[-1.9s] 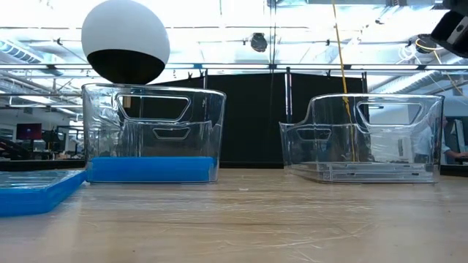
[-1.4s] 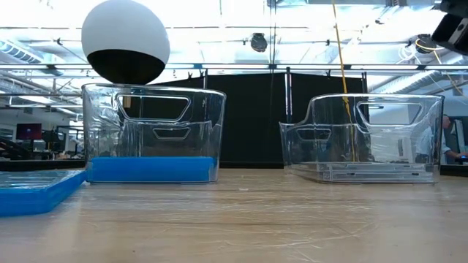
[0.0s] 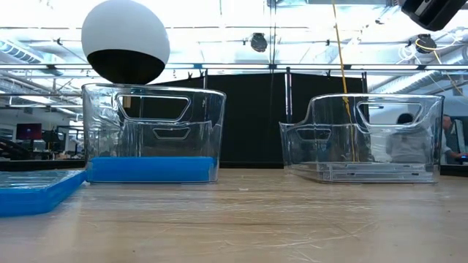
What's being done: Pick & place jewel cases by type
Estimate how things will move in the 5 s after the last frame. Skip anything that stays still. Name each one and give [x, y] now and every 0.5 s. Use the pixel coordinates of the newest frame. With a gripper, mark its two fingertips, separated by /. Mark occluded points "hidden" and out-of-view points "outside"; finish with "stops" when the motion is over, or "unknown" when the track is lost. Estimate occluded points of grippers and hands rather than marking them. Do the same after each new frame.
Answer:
clear jewel case with dark tray: hidden hidden hidden [371, 4] [365, 21] [348, 53] [338, 62] [339, 68] [341, 72] [338, 69] [344, 52]
clear plastic bin with blue cases: [154, 134] [154, 134] [154, 134] [154, 134] [154, 134] [153, 136] [153, 136] [175, 128] [199, 129] [210, 139] [209, 139]
clear plastic bin with clear cases: [363, 139] [363, 139] [363, 139] [363, 139] [363, 139] [363, 139] [363, 139] [363, 139] [373, 139] [389, 139] [391, 138]
stack of blue disc cases: [151, 169] [151, 169] [151, 169] [151, 169] [151, 169] [150, 169] [150, 169] [182, 152] [204, 151] [201, 169] [200, 169]
stack of clear jewel cases: [367, 172] [367, 172] [367, 172] [367, 172] [367, 172] [367, 172] [367, 172] [367, 172] [376, 172] [387, 173] [383, 173]
left gripper: outside outside outside [200, 47]/[206, 25] [180, 86]/[188, 59] [165, 121]/[170, 91] [171, 116]/[171, 87] [159, 56]/[177, 39] [149, 12]/[181, 4] outside outside
right gripper: outside outside outside outside [352, 0]/[357, 1] [334, 22]/[339, 23] [322, 30]/[327, 31] [321, 35]/[326, 36] [322, 41]/[327, 41] [320, 38]/[325, 39] [324, 25]/[329, 27]

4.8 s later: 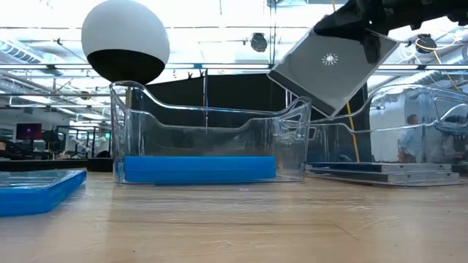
clear jewel case with dark tray: [333, 61] [362, 37] [373, 52] [371, 94] [365, 121] [365, 125] [372, 125] [376, 123] [380, 126] [383, 137] [374, 160]
right gripper: [315, 31]/[320, 32] [336, 17]/[341, 19] [343, 38]/[349, 39] [341, 82]/[347, 82] [337, 114]/[344, 113] [347, 122]/[353, 121] [363, 126]/[369, 125] [373, 123]/[379, 122] [377, 124]/[383, 125] [372, 123]/[382, 135] [363, 123]/[377, 129]

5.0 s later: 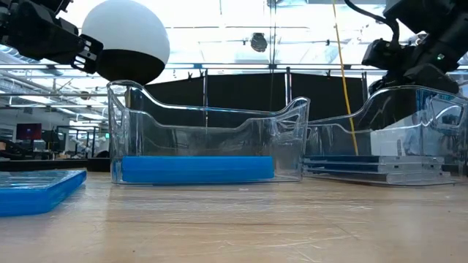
clear jewel case with dark tray: [374, 160] [374, 160] [374, 160] [374, 160] [378, 160] [388, 159] [395, 160] [403, 161] stops
clear plastic bin with clear cases: [388, 139] [388, 139] [388, 139] [388, 139] [389, 139] [392, 138] [394, 138] stops
stack of clear jewel cases: [377, 173] [377, 173] [377, 173] [377, 173] [381, 173] [390, 172] [397, 172] [403, 172] stops
left gripper: outside outside [64, 60]/[78, 58] [64, 60]/[78, 58] [64, 60]/[78, 58] [64, 60]/[78, 58] [64, 59]/[78, 57] [63, 59]/[78, 56] [62, 44]/[82, 41] [86, 31]/[110, 36] [78, 54]/[122, 52]
right gripper: [363, 123]/[377, 129] [329, 83]/[342, 88] [361, 58]/[404, 52] [405, 83]/[451, 72] [436, 110]/[462, 104] [437, 122]/[448, 119] [421, 123]/[435, 120] [404, 124]/[422, 121] outside outside outside

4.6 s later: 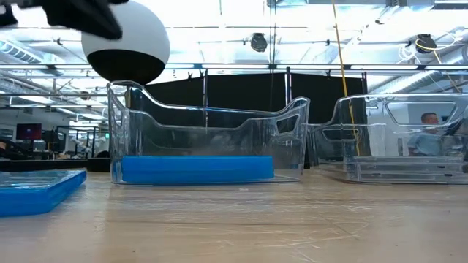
clear plastic bin with blue cases: [207, 139] [207, 139] [207, 139] [202, 138] [182, 133] [182, 121] [194, 128] [219, 126] [225, 135] [220, 134] [220, 134]
stack of blue disc cases: [197, 169] [197, 169] [197, 169] [193, 168] [179, 163] [182, 153] [192, 166] [218, 162] [221, 169] [216, 169] [216, 169]
left gripper: [94, 29]/[119, 37] [73, 60]/[122, 55] [95, 105]/[128, 100] [111, 109]/[118, 108] [123, 103]/[128, 101] [165, 83]/[158, 80] [201, 93]/[196, 90] [235, 94]/[229, 91] [242, 103]/[238, 103] [201, 84]/[207, 94] [103, 42]/[124, 26]

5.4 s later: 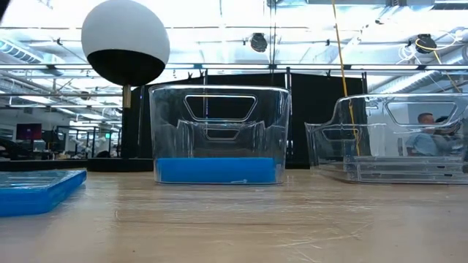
right gripper: outside outside outside outside outside outside [35, 72]/[31, 57] [54, 109]/[50, 95] [86, 170]/[83, 158] [56, 197]/[55, 185] [17, 196]/[21, 184]

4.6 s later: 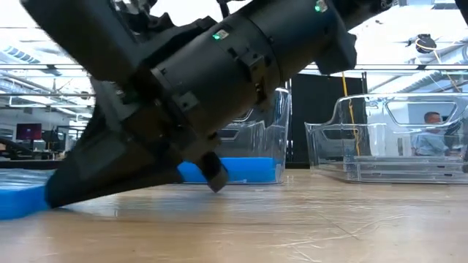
blue plastic disc case: [26, 191] [29, 181] [29, 176] hidden hidden hidden hidden hidden hidden hidden hidden
right gripper: [50, 202]/[50, 190] [9, 194]/[14, 182] [1, 192]/[2, 180] outside outside outside outside outside outside outside outside

